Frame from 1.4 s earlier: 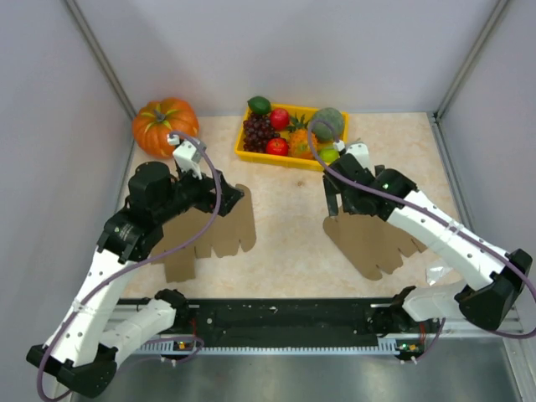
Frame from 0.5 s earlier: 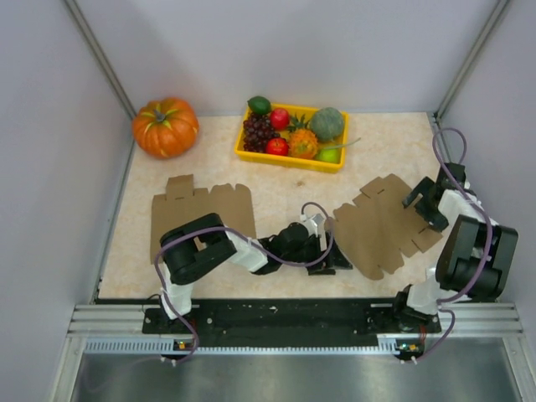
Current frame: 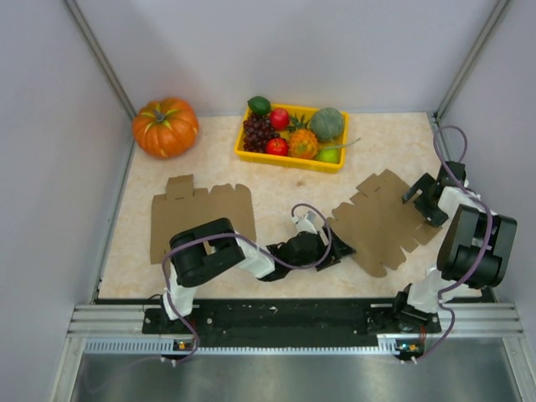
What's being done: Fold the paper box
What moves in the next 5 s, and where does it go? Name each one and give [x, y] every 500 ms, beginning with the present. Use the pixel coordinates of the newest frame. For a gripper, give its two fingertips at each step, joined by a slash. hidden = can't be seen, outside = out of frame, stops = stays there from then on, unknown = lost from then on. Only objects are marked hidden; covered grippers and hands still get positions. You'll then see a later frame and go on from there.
brown cardboard box blank: [383, 222] [354, 214] [326, 207] [281, 195] [245, 191] [228, 190] [238, 186] [301, 177] [326, 184] [319, 188] [298, 181]
robot's left gripper: [339, 258]/[354, 249] [344, 240]/[354, 231] [321, 214]/[321, 214] [257, 188]/[257, 188] [232, 197]/[232, 197] [226, 194]/[226, 194] [231, 189]/[231, 189] [222, 201]/[243, 207] [270, 189]/[274, 186] [288, 187]/[287, 188] [267, 186]/[267, 186]
robot's right gripper: [405, 203]/[425, 221] [402, 199]/[421, 217] [363, 203]/[390, 212] [296, 233]/[322, 212] [243, 220]/[272, 200] [245, 229]/[273, 209] [256, 209]/[259, 207] [332, 193]/[332, 193] [346, 209]/[347, 209] [349, 215]/[350, 215] [342, 220]/[377, 212]

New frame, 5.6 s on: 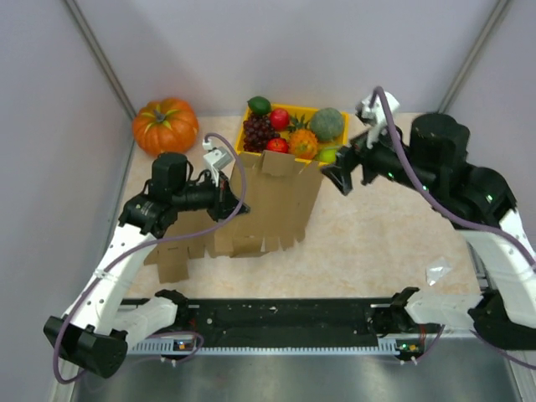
brown cardboard box blank: [271, 203] [283, 224] [282, 224] [285, 224] [296, 223] [299, 227] [297, 229] [292, 252] [287, 256] [287, 254] [288, 251]
robot's left gripper: [249, 209]/[249, 209] [255, 225]/[255, 225] [255, 225]/[255, 225] [257, 224]/[257, 224] [209, 185]/[232, 199] [240, 207]/[262, 210] [241, 203]/[254, 203] [252, 212]/[252, 212] [260, 219]/[260, 219] [262, 222]/[262, 222] [239, 188]/[253, 201]
robot's right gripper: [320, 166]/[348, 140] [260, 171]/[265, 157] [274, 176]/[281, 156] [255, 183]/[257, 177] [312, 153]/[312, 153] [330, 177]/[330, 177] [337, 175]/[337, 176] [335, 200]/[347, 204] [312, 207]/[320, 191] [299, 219]/[299, 211] [299, 217]/[299, 217]

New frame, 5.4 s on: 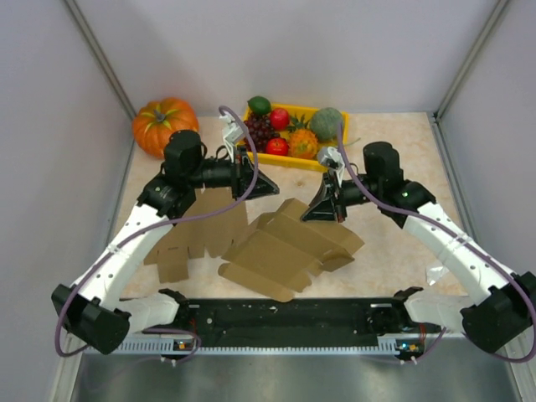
brown cardboard box blank: [289, 249] [287, 246] [286, 243] [285, 238] [285, 237] [283, 246] [291, 235] [293, 231] [307, 238] [311, 248] [307, 254]
robot's left gripper: [278, 187]/[279, 189] [288, 198]/[288, 203] [281, 189]/[284, 198] [242, 201]/[244, 203] [250, 210]/[252, 217] [251, 218]/[251, 228] [250, 218]/[250, 226] [251, 218]/[253, 224] [243, 213]/[252, 218] [275, 208]/[284, 214] [295, 198]/[305, 207]
robot's right gripper: [300, 218]/[300, 217] [297, 216]/[297, 216] [295, 212]/[295, 212] [305, 203]/[305, 203] [304, 202]/[304, 201] [303, 200]/[303, 200] [303, 201]/[303, 201] [303, 200]/[303, 200] [316, 196]/[316, 196] [323, 213]/[323, 213] [319, 216]/[320, 216]

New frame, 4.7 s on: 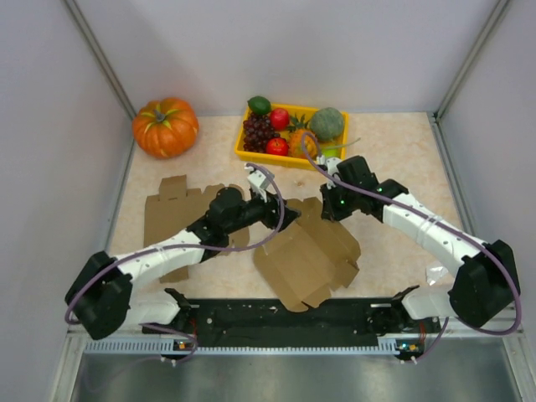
brown cardboard box blank: [308, 252] [306, 251] [304, 246] [305, 242] [307, 245] [312, 249] [318, 258] [323, 265] [318, 265] [313, 254] [305, 246]
robot's left gripper: [286, 201]/[299, 211] [300, 198]/[305, 203] [287, 193]/[287, 193] [279, 195]/[279, 195] [276, 197]/[276, 197] [277, 213]/[277, 213] [278, 236]/[278, 236] [282, 228]/[282, 228] [284, 223]/[284, 223] [281, 209]/[287, 214] [237, 202]/[248, 204]
robot's right gripper: [322, 216]/[323, 216] [317, 215]/[317, 215] [328, 212]/[359, 211] [338, 216]/[367, 225] [359, 231]/[371, 234] [357, 238]/[358, 238] [347, 236]/[363, 238] [307, 215]/[323, 200] [306, 216]/[310, 203] [306, 207]/[306, 207] [309, 207]/[309, 207]

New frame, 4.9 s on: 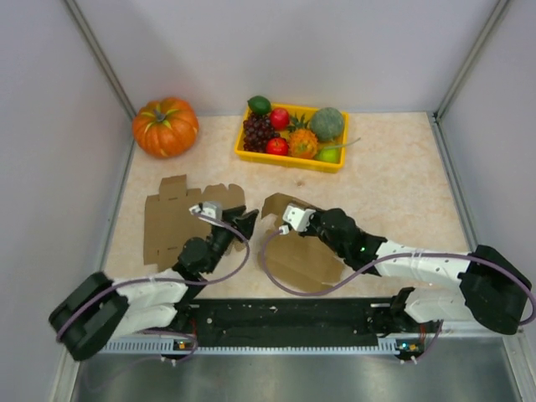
brown cardboard box blank: [305, 245] [308, 250] [310, 247] [309, 254] [308, 258] stops
robot's left gripper: [245, 206]/[256, 209] [255, 189]/[259, 189] [280, 210]/[282, 211] [273, 225]/[278, 226] [284, 226]/[286, 228] [278, 225]/[283, 229] [271, 230]/[278, 235] [265, 238]/[271, 242] [267, 217]/[273, 221] [254, 215]/[263, 221] [264, 227]/[271, 232]
robot's right gripper: [309, 207]/[309, 206] [305, 213]/[305, 212] [301, 208]/[301, 207] [301, 220]/[302, 219] [302, 220]/[302, 220] [298, 225]/[298, 225] [295, 232]/[295, 231] stops

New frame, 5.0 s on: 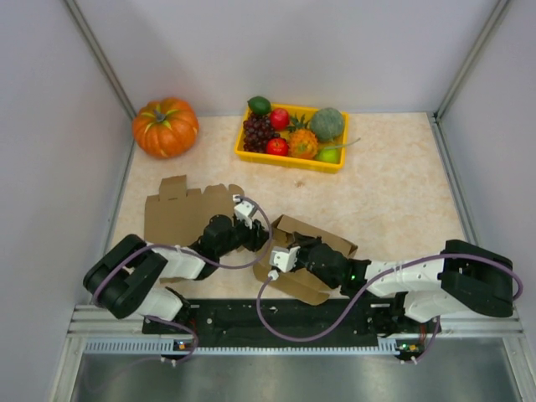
brown cardboard box blank: [304, 259] [303, 260] [300, 259] [304, 253] [307, 249] [307, 248] [307, 248] [307, 248] [307, 248] [305, 247] [302, 248]
robot's left gripper: [265, 228]/[272, 233] [277, 229]/[281, 232] [282, 222]/[282, 222] [280, 218]/[280, 218] [278, 220]/[280, 221] [260, 233]/[280, 244] [261, 172]/[281, 177] [266, 229]/[281, 241] [274, 210]/[286, 216] [281, 211]/[282, 212] [280, 212]/[280, 212]
robot's right gripper: [294, 233]/[294, 232] [293, 233]/[293, 233] [292, 233]/[292, 233] [294, 237]/[294, 237] [293, 240]/[297, 230] [303, 242]/[318, 220] [343, 205]/[371, 207] [339, 214]/[365, 218] [344, 215]/[366, 221] [336, 222]/[350, 227] [331, 225]/[343, 230]

